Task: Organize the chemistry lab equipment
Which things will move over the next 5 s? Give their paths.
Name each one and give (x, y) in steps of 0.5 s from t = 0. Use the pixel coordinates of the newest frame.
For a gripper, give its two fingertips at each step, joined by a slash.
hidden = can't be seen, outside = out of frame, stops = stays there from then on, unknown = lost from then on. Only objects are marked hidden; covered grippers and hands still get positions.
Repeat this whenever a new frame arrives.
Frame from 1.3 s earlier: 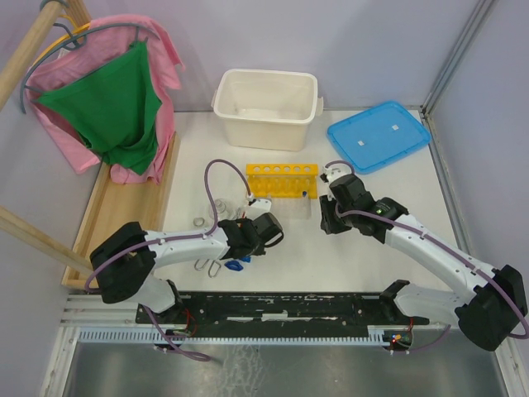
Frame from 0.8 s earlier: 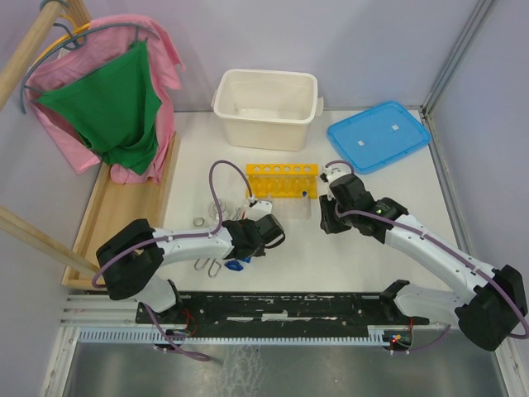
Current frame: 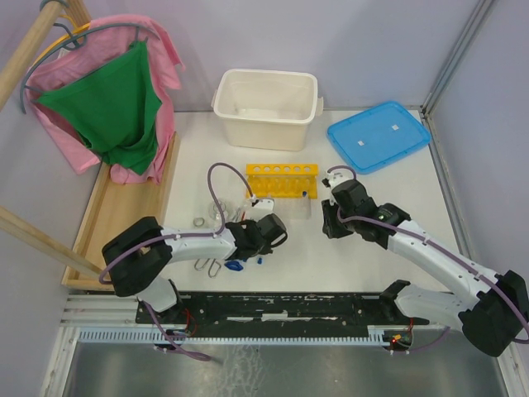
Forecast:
blue-capped test tube: (260, 249) (262, 249) (264, 248) (266, 248) (276, 250) hidden hidden (274, 251) hidden hidden hidden
robot's left gripper: (263, 244)/(266, 244) (264, 251)/(266, 250) (263, 241)/(265, 240) (263, 244)/(264, 242) (267, 247)/(271, 242) (264, 241)/(270, 238) (256, 240)/(263, 239) (267, 225)/(272, 224) (276, 231)/(280, 231) (276, 235)/(279, 235) (273, 240)/(275, 240)
robot's right gripper: (324, 229)/(329, 228) (323, 228)/(328, 227) (321, 228)/(326, 227) (303, 245)/(309, 242) (297, 249)/(303, 245) (297, 248)/(298, 248) (280, 263)/(280, 263) (279, 267)/(279, 267) (278, 267)/(278, 267) (279, 265)/(279, 265) (283, 259)/(283, 259)

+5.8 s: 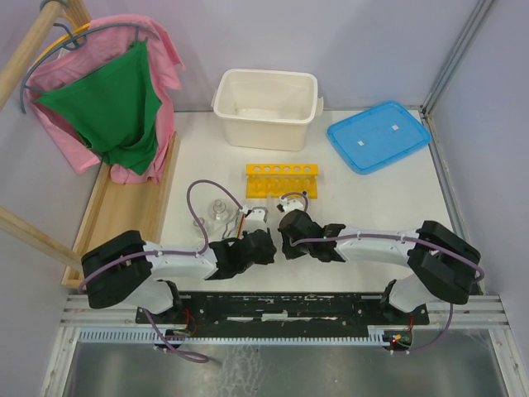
robot's left gripper: (273, 248)/(275, 249) (267, 248)/(269, 248) (257, 241)/(266, 244) (266, 234)/(273, 243) (279, 246)/(281, 251) (263, 254)/(265, 259) (264, 253)/(266, 258) (265, 251)/(266, 255) (268, 252)/(269, 255) (271, 252)/(272, 255) (277, 250)/(278, 252)
robot's right gripper: (284, 249)/(284, 249) (286, 247)/(286, 247) (293, 255)/(298, 252) (301, 254)/(306, 252) (314, 254)/(320, 252) (318, 240)/(326, 238) (324, 235)/(333, 233) (324, 230)/(333, 228) stops

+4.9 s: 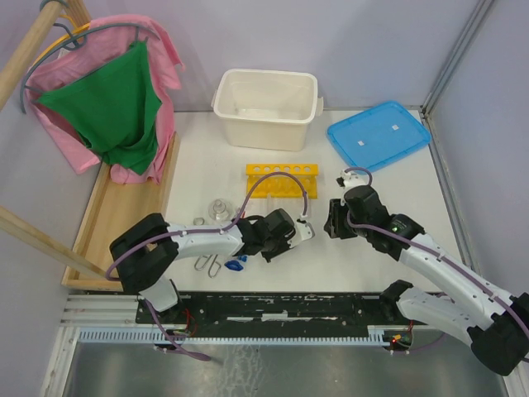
robot's left gripper: (277, 250)/(278, 252) (277, 251)/(278, 254) (280, 251)/(280, 251) (288, 241)/(288, 241) (287, 238)/(287, 238) (288, 238)/(288, 238) (288, 238)/(288, 238) (288, 237)/(288, 237) (287, 237)/(287, 237) (281, 231)/(289, 241) (258, 213)/(269, 220)
robot's right gripper: (325, 227)/(334, 225) (326, 227)/(334, 226) (328, 228)/(337, 227) (319, 222)/(326, 220) (299, 224)/(305, 221) (297, 221)/(302, 219) (297, 221)/(302, 219) (297, 221)/(298, 221) (297, 222)/(297, 222) (301, 221)/(301, 221) (307, 202)/(308, 201)

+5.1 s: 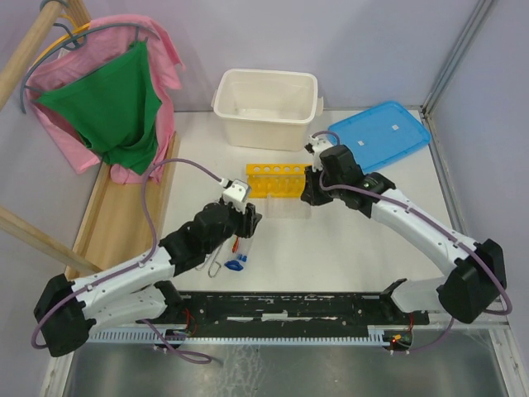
blue-capped test tube: (248, 247) (248, 247) (248, 247) (248, 247) (248, 247) (248, 247) (248, 247) (248, 247) (250, 248) (256, 251) (265, 254)
blue-capped test tube: (243, 246) (243, 246) (243, 246) (243, 246) (243, 246) (243, 246) (243, 246) (243, 246) (246, 247) (250, 246) (264, 241)
robot's left gripper: (249, 209)/(261, 215) (243, 206)/(255, 211) (246, 210)/(257, 215) (247, 211)/(257, 215) (248, 211)/(258, 215) (253, 213)/(259, 216) (253, 231)/(256, 232) (248, 240)/(252, 242) (244, 244)/(248, 245) (251, 242)/(254, 243) (259, 235)/(260, 235)
robot's right gripper: (304, 196)/(305, 196) (296, 178)/(296, 177) (298, 183)/(299, 182) (298, 186)/(299, 186) (296, 187)/(300, 186) (299, 183)/(304, 181) (322, 203)/(328, 201) (325, 208)/(331, 207) (326, 210)/(332, 209) stops

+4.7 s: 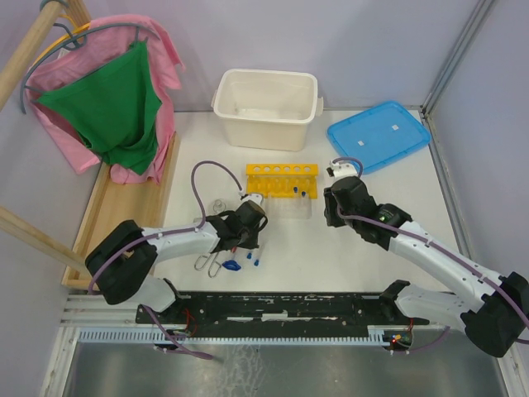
blue-capped test tube: (252, 244) (276, 237) (285, 242) (294, 248) (294, 248) (294, 248) (294, 248) hidden hidden hidden (294, 251)
robot's left gripper: (254, 241)/(255, 241) (280, 233)/(281, 233) (295, 244)/(296, 245) (298, 245)/(302, 245) (295, 243)/(300, 244) (296, 236)/(300, 238) (295, 235)/(299, 236) (295, 232)/(299, 233) (297, 234)/(301, 235) (298, 234)/(302, 235) (292, 238)/(296, 239)
robot's right gripper: (326, 212)/(331, 211) (322, 223)/(327, 222) (317, 237)/(322, 236) (312, 250)/(319, 248) (312, 254)/(312, 254) (296, 264)/(296, 264) (290, 268)/(290, 268) (286, 265)/(286, 265) (289, 263)/(289, 263) (299, 258)/(299, 258) (307, 255)/(307, 255)

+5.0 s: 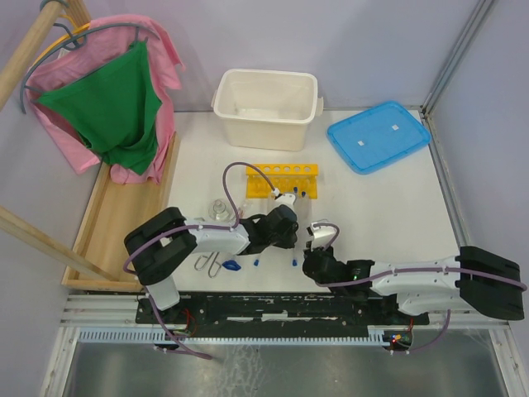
robot's left gripper: (292, 238)/(295, 239) (291, 237)/(294, 238) (287, 239)/(290, 240) (282, 246)/(285, 246) (281, 256)/(283, 257) (272, 255)/(276, 256) (280, 260)/(284, 262) (283, 259)/(287, 262) (290, 258)/(290, 258) (289, 261)/(289, 261) (289, 263)/(289, 263)
robot's right gripper: (305, 255)/(305, 255) (282, 266)/(282, 266) (291, 261)/(291, 261) (301, 258)/(301, 258) (302, 254)/(302, 254) (305, 251)/(312, 249) (318, 249)/(326, 247) (321, 249)/(329, 248) (322, 251)/(330, 249) (307, 246)/(318, 242) (308, 255)/(320, 249)

